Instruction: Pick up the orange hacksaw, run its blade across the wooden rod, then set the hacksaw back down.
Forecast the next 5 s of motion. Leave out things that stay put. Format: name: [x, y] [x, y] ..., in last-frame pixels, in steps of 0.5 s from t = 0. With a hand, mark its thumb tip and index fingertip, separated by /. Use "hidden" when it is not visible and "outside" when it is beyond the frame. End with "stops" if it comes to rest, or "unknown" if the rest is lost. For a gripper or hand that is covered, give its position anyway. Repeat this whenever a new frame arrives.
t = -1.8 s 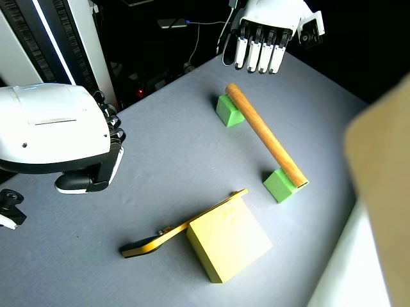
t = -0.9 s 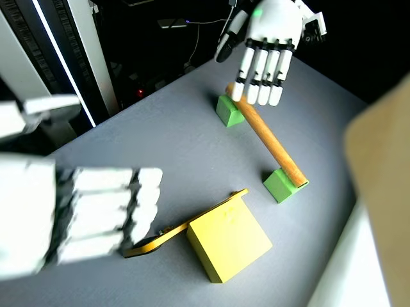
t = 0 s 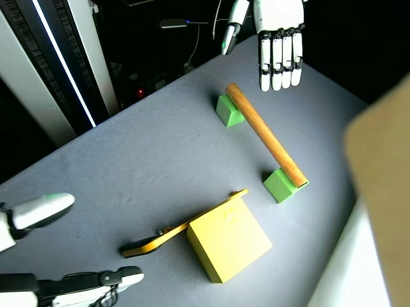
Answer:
orange hacksaw with black handle: [179, 226] [179, 226] [179, 226] [179, 226] [179, 226] [179, 226] [180, 226] [180, 226] [180, 226] [172, 215] [164, 203]
left robot hand: [74, 200]/[143, 276] [83, 245]/[142, 300] [104, 244]/[161, 297] [126, 242]/[180, 294] [138, 227]/[193, 270] [146, 224]/[197, 264] [152, 223]/[200, 261] [158, 222]/[203, 259] [163, 221]/[206, 256] [161, 212]/[191, 233] [159, 204]/[176, 211]
right robot hand: [224, 54]/[265, 91] [209, 49]/[245, 88] [209, 55]/[241, 93] [208, 61]/[237, 98] [207, 63]/[235, 100] stops

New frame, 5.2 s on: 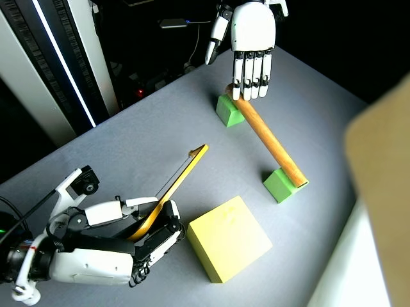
orange hacksaw with black handle: [161, 199] [161, 212] [162, 226] [162, 239] [220, 247] [241, 214] [255, 186] [264, 173] [258, 168] [250, 163] [252, 151]
left robot hand: [158, 201]/[170, 202] [159, 213]/[173, 212] [161, 224]/[176, 223] [163, 236]/[179, 233] [214, 245]/[233, 240] [257, 192]/[274, 187] [282, 155]/[297, 150] [290, 144]/[305, 141] [282, 144]/[294, 142] [264, 147]/[276, 147] [254, 139]/[264, 139]

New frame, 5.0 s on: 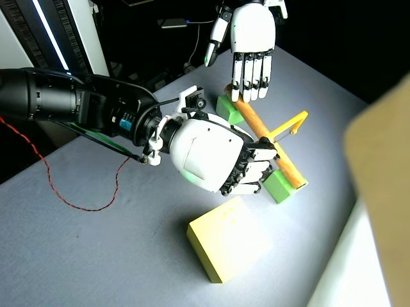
orange hacksaw with black handle: [252, 151] [258, 149] [268, 138] [256, 150] [229, 163] [198, 175] [168, 188] stops
left robot hand: [254, 139]/[264, 139] [252, 144]/[261, 145] [269, 129]/[280, 129] [251, 145]/[260, 147] [224, 158]/[232, 160] [194, 170]/[202, 173] [164, 183]/[173, 185] [163, 171]/[178, 192] [162, 159]/[183, 199] [171, 136]/[205, 197] [165, 102]/[193, 135]
right robot hand: [207, 67]/[234, 102] [208, 67]/[236, 102] [208, 67]/[236, 102] [207, 67]/[235, 102] [207, 67]/[235, 103] [207, 68]/[235, 103] [206, 68]/[235, 104] [206, 68]/[235, 104] [206, 68]/[235, 104] [203, 65]/[229, 103] [198, 58]/[218, 92]

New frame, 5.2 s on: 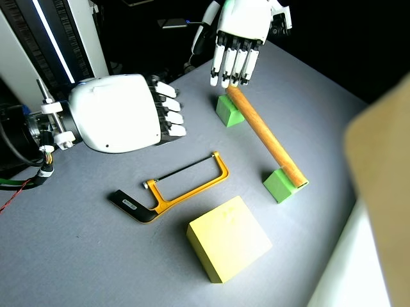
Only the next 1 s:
left robot hand: [158, 86]/[177, 94] [152, 76]/[157, 89] [149, 70]/[145, 86]
right robot hand: [195, 54]/[213, 86] [194, 49]/[207, 64] [193, 45]/[204, 51]

